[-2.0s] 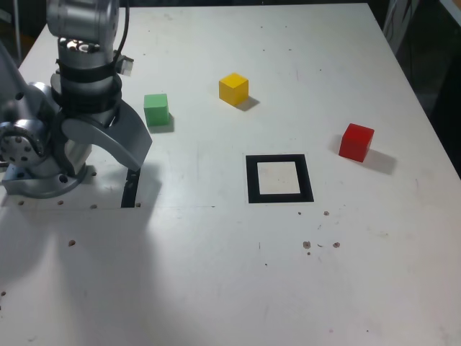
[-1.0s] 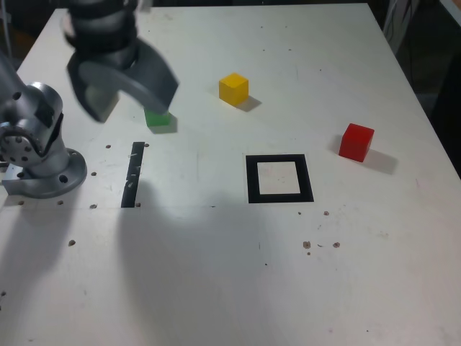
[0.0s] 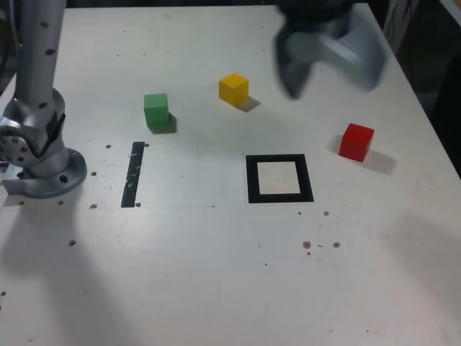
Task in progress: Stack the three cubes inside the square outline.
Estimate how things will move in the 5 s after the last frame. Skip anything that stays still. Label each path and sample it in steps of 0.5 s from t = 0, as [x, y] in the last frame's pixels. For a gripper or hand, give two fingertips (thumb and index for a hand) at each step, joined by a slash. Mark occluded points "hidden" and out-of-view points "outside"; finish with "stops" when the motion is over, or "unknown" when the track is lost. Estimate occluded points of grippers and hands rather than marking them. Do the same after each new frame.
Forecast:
red cube: [357, 142] [357, 142] [357, 142] [357, 142] [355, 142] [345, 135] [316, 122] [275, 136] [279, 158] [279, 160] [280, 168]
gripper: [371, 106]/[300, 91] [396, 131]/[331, 114] [387, 146]/[329, 127] [380, 157]/[335, 141] [371, 154]/[341, 143] [362, 151]/[345, 145] [321, 124]/[305, 121] [283, 145]/[266, 144] [284, 164]/[268, 163] [283, 165]/[267, 164] [317, 172]/[266, 168]

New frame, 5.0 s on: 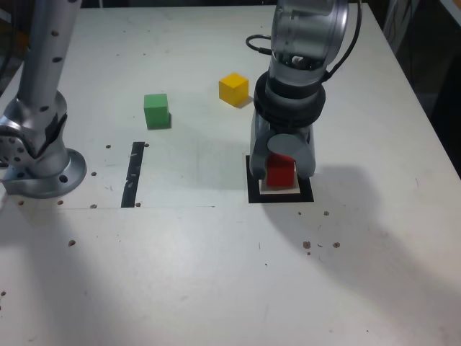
yellow cube: [233, 89] [233, 89] [233, 89] [233, 89] [233, 89] [233, 90] [235, 89] [249, 84] [256, 114] [271, 134] [277, 145]
gripper: [317, 172]/[266, 168] [303, 150]/[245, 144] [244, 63]/[190, 65] [247, 67]/[207, 77] [245, 87]/[212, 93] [235, 95]/[217, 99] [231, 96]/[222, 97] [244, 82]/[234, 83] [258, 124]/[245, 123] [277, 147]/[264, 145] [281, 153]/[263, 149]

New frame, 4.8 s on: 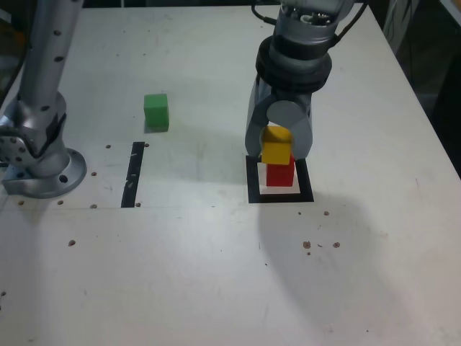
red cube: [280, 168] [280, 168] [280, 168] [280, 168] [280, 168] [280, 168] [280, 168] [280, 168] [280, 168] [280, 168] [273, 198]
yellow cube: [277, 145] [277, 146] [282, 150] [282, 150] [282, 150] [282, 150] [282, 150] [282, 150] [282, 150] [282, 150] [269, 239]
green cube: [156, 110] [156, 110] [156, 110] [156, 110] [156, 110] [156, 110] [156, 110] [156, 110] [153, 107] [169, 84] [229, 82]
human hand: outside outside outside outside outside outside outside outside outside [295, 69]/[293, 79] [288, 98]/[290, 109]
gripper: [279, 151]/[264, 149] [290, 155]/[264, 151] [315, 161]/[267, 152] [312, 147]/[251, 134] [207, 86]/[149, 73] [181, 111]/[131, 95] [160, 119]/[135, 109] [161, 122]/[141, 115] [155, 119]/[145, 116] [165, 89]/[154, 86] [248, 92]/[235, 89]

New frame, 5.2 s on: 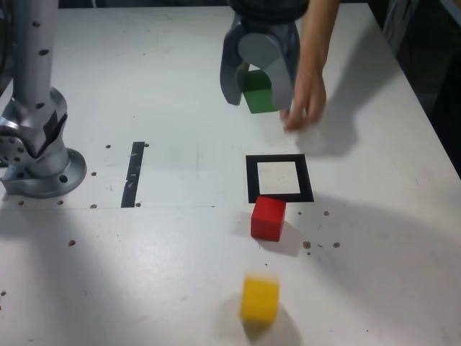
green cube: [260, 91] [263, 98] [267, 108] [270, 118] [274, 129] [305, 141] [327, 163] [327, 176] stops
gripper: [260, 101]/[248, 98] [264, 109]/[251, 106] [265, 115]/[253, 112] [268, 131]/[256, 127] [269, 140]/[257, 136] [307, 153]/[295, 149] [355, 180]/[313, 164] [371, 179]/[309, 155] [317, 149]/[251, 122] [282, 186]/[218, 168] [289, 212]/[233, 195]

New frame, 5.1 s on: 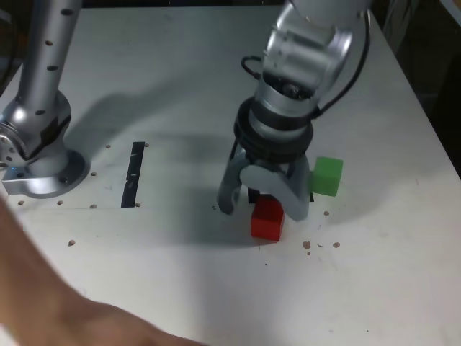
red cube: [268, 218] [266, 217] [264, 216] [265, 206] [271, 181] [275, 169] [277, 169] stops
gripper: [291, 218]/[236, 201] [286, 231]/[242, 216] [273, 226]/[243, 216] [264, 217]/[249, 211] [266, 170]/[252, 167] [271, 172]/[258, 171] [307, 178]/[262, 172] [310, 166]/[252, 158] [313, 184]/[243, 171] [317, 266]/[241, 252] [305, 312]/[241, 298]

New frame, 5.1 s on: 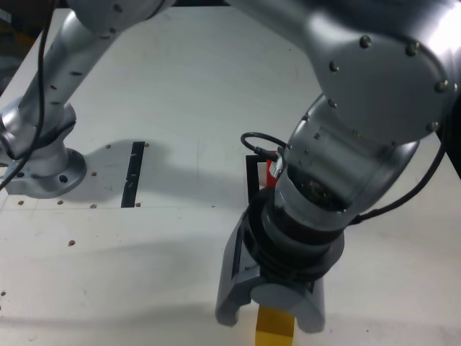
yellow cube: [275, 324] [271, 325] [267, 323] [269, 272] [271, 217] [272, 181] [274, 146] [278, 136] [281, 144] [282, 146] [285, 148]
gripper: [300, 317]/[237, 303] [284, 339]/[240, 328] [270, 334]/[246, 327] [270, 315]/[250, 309] [243, 170]/[226, 163] [250, 129]/[232, 125] [263, 139]/[247, 135] [280, 150]/[264, 145] [280, 155]/[265, 151] [300, 162]/[264, 150] [307, 166]/[263, 151]

